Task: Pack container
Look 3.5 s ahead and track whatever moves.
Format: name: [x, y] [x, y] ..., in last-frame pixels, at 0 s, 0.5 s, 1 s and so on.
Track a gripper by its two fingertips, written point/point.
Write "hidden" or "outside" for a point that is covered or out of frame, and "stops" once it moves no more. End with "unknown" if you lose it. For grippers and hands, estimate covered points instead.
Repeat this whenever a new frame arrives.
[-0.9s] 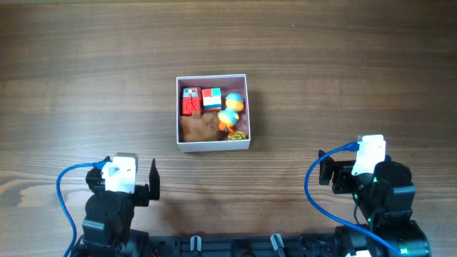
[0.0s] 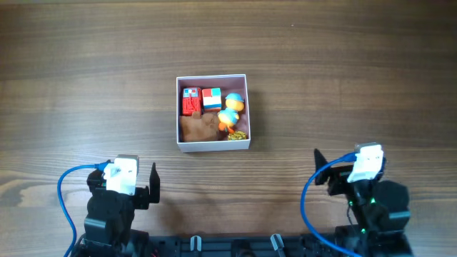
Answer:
robot's left gripper: [112, 161]/[153, 165] [112, 161]/[153, 165] [112, 161]/[153, 165] [111, 159]/[152, 160] [122, 131]/[162, 135] [128, 136]/[165, 139] stops
robot's right gripper: [316, 149]/[354, 143] [310, 137]/[349, 127] stops

